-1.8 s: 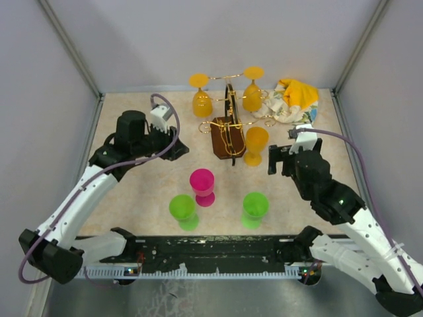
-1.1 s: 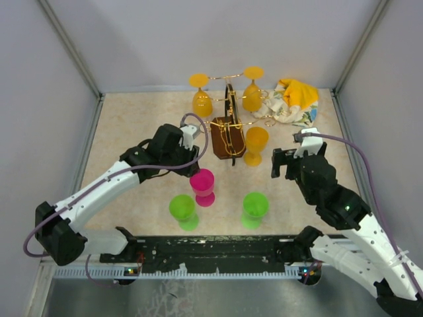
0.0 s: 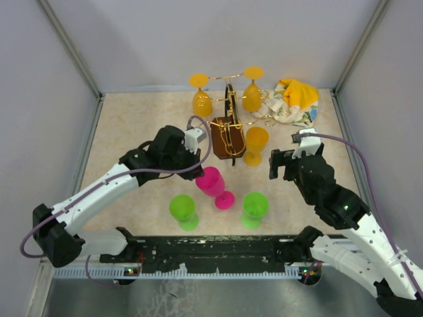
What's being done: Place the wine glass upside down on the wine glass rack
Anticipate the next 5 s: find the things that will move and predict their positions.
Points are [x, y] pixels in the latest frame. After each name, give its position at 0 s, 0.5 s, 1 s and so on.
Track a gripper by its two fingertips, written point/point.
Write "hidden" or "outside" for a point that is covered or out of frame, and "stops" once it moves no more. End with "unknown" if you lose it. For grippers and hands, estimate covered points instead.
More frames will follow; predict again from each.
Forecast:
pink wine glass: [213, 187] [212, 161] [207, 136] [220, 119] [218, 111] [219, 114] [220, 116] [219, 119] [222, 113] [259, 84] [313, 88]
robot's left gripper: [204, 174]/[204, 174] [198, 147]/[198, 147] [185, 124]/[185, 124] [200, 116]/[200, 116] [192, 114]/[192, 114] [191, 117]/[191, 117] [195, 118]/[195, 118] [195, 120]/[195, 120] [194, 118]/[206, 130] [192, 113]/[209, 128] [175, 81]/[194, 89]
robot's right gripper: [271, 158]/[299, 154] [263, 158]/[291, 152] [259, 149]/[284, 142] [245, 133]/[262, 125] [240, 122]/[248, 119] [232, 113]/[235, 109] [232, 106]/[233, 100] [233, 101]/[233, 99] [229, 98]/[230, 96] [263, 66]/[266, 66] [324, 68]/[327, 68]

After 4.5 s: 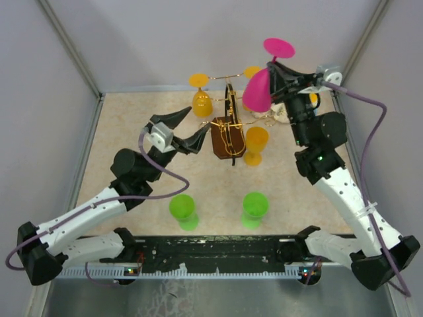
pink wine glass: [263, 81] [317, 89] [296, 107] [284, 109] [273, 110] [263, 109] [257, 110] [254, 107] [257, 104] [260, 108] [261, 112]
robot's left gripper: [192, 107]/[209, 122] [175, 82]/[193, 89] [162, 84]/[180, 87] [163, 88]/[180, 90] [162, 90]/[179, 92] [163, 91]/[180, 93] stops
robot's right gripper: [271, 62]/[274, 61] [323, 72]/[326, 72] [296, 95]/[298, 94] [282, 103]/[283, 101] [268, 106]/[270, 105] [262, 102]/[264, 100] [256, 103]/[257, 101] [253, 100]/[255, 98] [257, 95]/[259, 94] [261, 101]/[262, 100] [260, 104]/[261, 102]

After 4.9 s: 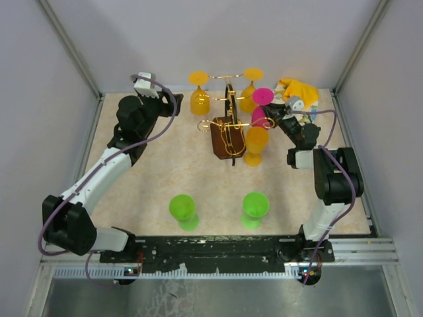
orange wine glass: [255, 144] [255, 145] [255, 145] [255, 145] [255, 145] [258, 148] [271, 147] [293, 129] [298, 116] [295, 103] [271, 89]
robot's left gripper: [165, 92]/[181, 94] [165, 93]/[181, 95] [166, 96]/[182, 97] [162, 97]/[178, 98] [159, 99]/[176, 100] [157, 100]/[174, 102] [156, 100]/[173, 101] [160, 103]/[175, 99] [164, 105]/[176, 98] [167, 107]/[178, 98] [170, 103]/[178, 91]
robot's right gripper: [260, 103]/[262, 102] [257, 107]/[261, 104] [266, 107]/[273, 102] [267, 117]/[281, 109] [263, 131]/[275, 127] [266, 138]/[270, 137] [281, 138]/[281, 138] [309, 124]/[309, 124] [320, 101]/[321, 101] [315, 96]/[315, 96] [291, 79]/[292, 79]

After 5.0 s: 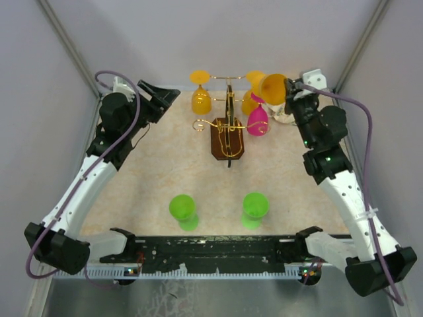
orange wine glass: [269, 88] [230, 91] [202, 101] [191, 104] [182, 109] [177, 113] [176, 115] [176, 113] [176, 112] [156, 101] [153, 126]
robot's left gripper: [170, 102]/[177, 91] [173, 93]/[174, 80] [173, 93]/[171, 83] [169, 96]/[167, 86] [175, 107]/[174, 97] [175, 106]/[174, 96] [176, 105]/[174, 97] [174, 97]/[174, 97] [172, 93]/[172, 93] [147, 79]/[147, 79] [149, 107]/[149, 107]
robot's right gripper: [286, 79]/[287, 78] [242, 84]/[243, 83] [212, 98]/[213, 97] [201, 104]/[202, 104] [190, 110]/[190, 109] [186, 114]/[186, 113] [185, 117]/[186, 116] [186, 117]/[186, 117] [189, 119]/[190, 118] [200, 118]/[216, 107] [231, 114]/[264, 101]

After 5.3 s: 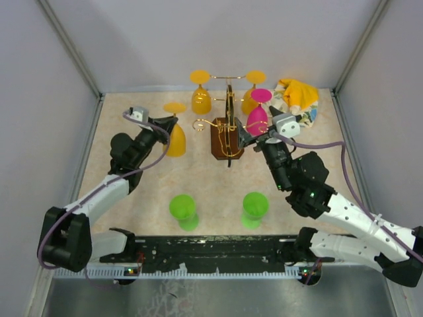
orange wine glass: [174, 133] [182, 126] [192, 125] [197, 122] [201, 120] [201, 118] [195, 120] [197, 123] [198, 120] stops
robot's left gripper: [175, 117]/[175, 117] [183, 114]/[183, 114] [194, 112]/[194, 112] [203, 111]/[203, 111] [204, 108]/[204, 108] [204, 106]/[204, 106] [194, 106]/[194, 106] [198, 112]/[198, 112] [192, 115]/[195, 121] [161, 108]/[169, 113] [149, 97]/[160, 98]
robot's right gripper: [238, 117]/[270, 106] [249, 117]/[282, 107] [251, 118]/[285, 108] [254, 119]/[287, 110] [258, 120]/[291, 111] [258, 120]/[292, 111] [256, 120]/[290, 112] [252, 122]/[284, 112] [251, 122]/[284, 113] [254, 126]/[287, 119] [249, 151]/[277, 142]

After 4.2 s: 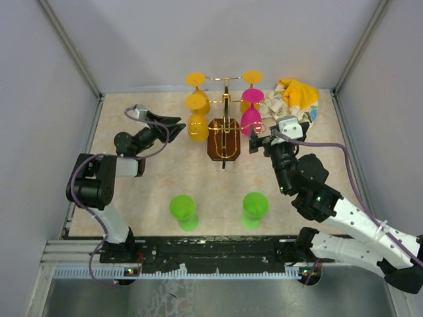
green wine glass: [254, 209] [254, 209] [254, 209] [254, 209] [250, 203] [239, 174] [221, 121] [194, 102] [177, 103] [172, 106] [173, 107]
robot's left gripper: [180, 118]/[185, 123] [150, 96]/[160, 99] [151, 100]/[161, 101] [160, 102]/[170, 103] [162, 102]/[172, 103] [162, 102]/[173, 102] [157, 97]/[166, 91] [158, 95]/[161, 85] [164, 99]/[164, 92] stops
robot's right gripper: [253, 124]/[285, 116] [253, 128]/[285, 121] [252, 170]/[274, 164] [256, 199]/[271, 197] [264, 200]/[265, 200] [256, 166]/[257, 166] [246, 115]/[246, 114] [209, 96]/[210, 96] [194, 100]/[194, 99] [187, 103]/[188, 103] [187, 108]/[188, 107]

